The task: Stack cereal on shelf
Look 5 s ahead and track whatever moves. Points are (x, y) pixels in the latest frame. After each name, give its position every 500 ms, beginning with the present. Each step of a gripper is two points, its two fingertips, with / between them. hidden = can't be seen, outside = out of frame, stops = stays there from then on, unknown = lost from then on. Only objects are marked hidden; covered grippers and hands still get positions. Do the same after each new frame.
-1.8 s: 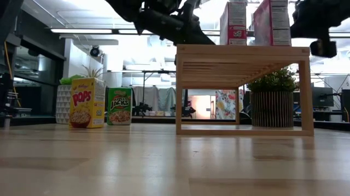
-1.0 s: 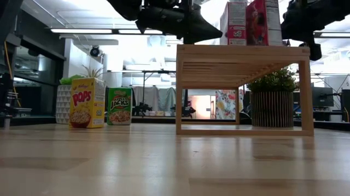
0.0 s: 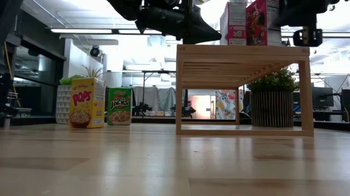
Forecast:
pink cereal box with nutrition label: (263, 22) (261, 23) (258, 23) (256, 24) stops
robot's left gripper: (220, 37)/(220, 37) (220, 37)/(220, 37) (220, 37)/(220, 37) (220, 38)/(220, 38) (220, 31)/(220, 31) (224, 22)/(224, 22) (218, 30)/(218, 30) (214, 40)/(214, 40) (214, 40)/(214, 40) (202, 39)/(202, 39) (204, 26)/(204, 26)
robot's right gripper: (273, 38)/(273, 38) (264, 38)/(264, 38) (256, 32)/(256, 32) (276, 35)/(276, 35) (260, 46)/(260, 46) (255, 45)/(255, 45) (269, 44)/(269, 44) (264, 43)/(264, 43) (256, 41)/(256, 41) (275, 33)/(275, 33) (265, 51)/(265, 51)

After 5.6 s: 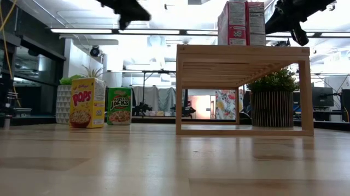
yellow Corn Pops box: (87, 103) (87, 103) (87, 103) (87, 103) (87, 103) (87, 103) (94, 97) (129, 67) (163, 37) (192, 15) (196, 25)
robot's left gripper: (148, 21)/(148, 19) (112, 53)/(110, 41) (101, 74)/(89, 68) (94, 89)/(78, 85) (95, 99)/(78, 98) (92, 106)/(75, 105) (94, 105)/(83, 105) (105, 85)/(99, 84) (162, 16)/(160, 18) (196, 12)/(196, 11) (201, 26)/(202, 23)

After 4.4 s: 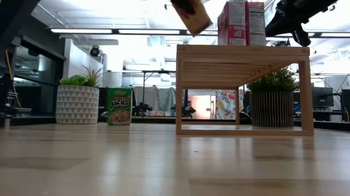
yellow Corn Pops box: (191, 13) (195, 23) (199, 33) (208, 40) (216, 42) stops
robot's left gripper: (193, 14)/(193, 14) (200, 25)/(201, 23) (202, 33)/(204, 28) (207, 28)/(210, 22) (204, 17)/(207, 12) (188, 20)/(188, 19) (178, 15)/(178, 15) (196, 29)/(196, 29) (210, 35)/(210, 35) (204, 44)/(204, 44) (200, 47)/(200, 47)
robot's right gripper: (259, 47)/(259, 47) (259, 47)/(259, 47) (259, 47)/(259, 47) (259, 47)/(259, 47) (259, 47)/(259, 47) (254, 41)/(254, 41) (228, 41)/(228, 41) (220, 55)/(220, 55) (219, 57)/(219, 57) (218, 55)/(218, 55) (222, 51)/(222, 51)

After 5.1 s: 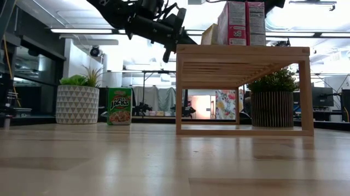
yellow Corn Pops box: (214, 43) (211, 43) (212, 43) (213, 43) (214, 43) (215, 43) (221, 42) stops
robot's left gripper: (200, 47)/(200, 47) (198, 53)/(198, 53) (199, 54)/(199, 54) (202, 62)/(202, 62) (206, 58)/(206, 58) (203, 61)/(203, 61) (207, 66)/(207, 66) (200, 62)/(200, 62) (201, 60)/(201, 60) (207, 50)/(207, 50) (210, 51)/(210, 51)
robot's right gripper: (223, 49)/(223, 49) (223, 46)/(223, 46) (222, 43)/(222, 43) (224, 39)/(224, 39) (231, 32)/(231, 32) (231, 33)/(231, 33) (231, 33)/(231, 33) (234, 41)/(234, 41) (215, 48)/(215, 48) (214, 52)/(214, 52) (216, 50)/(216, 50)

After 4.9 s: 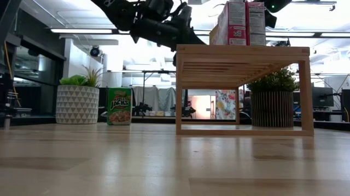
robot's left gripper: (211, 50)/(211, 50) (205, 57)/(205, 57) (185, 46)/(185, 46) (158, 45)/(159, 44) (146, 54)/(150, 49) (128, 86)/(134, 83) (123, 89)/(126, 86) (121, 98)/(123, 95) (118, 106)/(119, 103) stops
robot's right gripper: (216, 50)/(216, 50) (219, 52)/(219, 52) (223, 53)/(223, 53) (227, 51)/(227, 51) (241, 51)/(241, 51) stops

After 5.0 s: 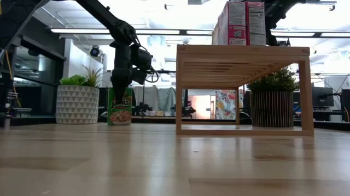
green Apple Jacks box: (120, 106) (121, 98) (129, 81) (172, 26) (184, 39) (186, 43) (188, 48) (185, 59) (159, 97) (144, 120) (143, 120)
robot's left gripper: (119, 107)/(119, 104) (118, 106)/(119, 105) (129, 80)/(131, 78) (170, 28)/(172, 27) (182, 42)/(185, 40) (186, 48)/(189, 45) (192, 48)/(197, 44) (195, 46)/(201, 41) (181, 36)/(186, 29) (147, 44)/(154, 36) (132, 78)/(138, 73)

